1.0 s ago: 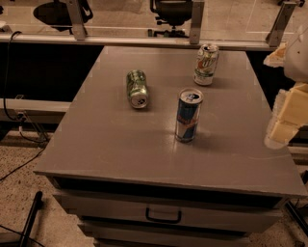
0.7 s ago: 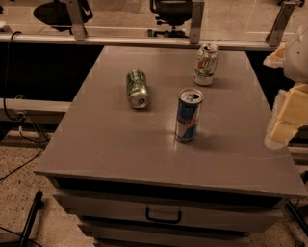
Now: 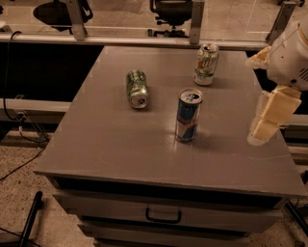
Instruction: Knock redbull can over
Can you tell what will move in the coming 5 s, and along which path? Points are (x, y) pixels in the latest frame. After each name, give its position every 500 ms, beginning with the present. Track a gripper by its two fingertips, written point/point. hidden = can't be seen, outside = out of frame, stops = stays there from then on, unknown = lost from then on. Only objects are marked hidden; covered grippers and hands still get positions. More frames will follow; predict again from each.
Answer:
robot gripper: (254, 141)/(247, 64) (250, 140)/(244, 65) (240, 137)/(235, 69) (224, 133)/(220, 69) (212, 124)/(208, 61) (202, 120)/(198, 57) (193, 123)/(190, 62) (196, 130)/(191, 69) (198, 138)/(192, 76) (198, 139)/(192, 77) (197, 141)/(192, 78)

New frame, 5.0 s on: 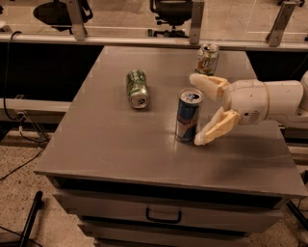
blue and silver Red Bull can: (188, 115) (188, 115) (188, 117) (181, 116) (188, 110) (201, 105) (217, 104) (228, 108) (231, 116) (230, 123) (230, 126)
robot gripper: (197, 141)/(192, 78) (196, 137)/(193, 83) (189, 118)/(192, 94) (182, 114)/(184, 91) (188, 107)/(189, 86) (199, 101)/(199, 81) (213, 100)/(210, 79) (221, 106)/(218, 85) (220, 117)/(217, 95) (217, 124)/(214, 101) (215, 127)/(212, 105)

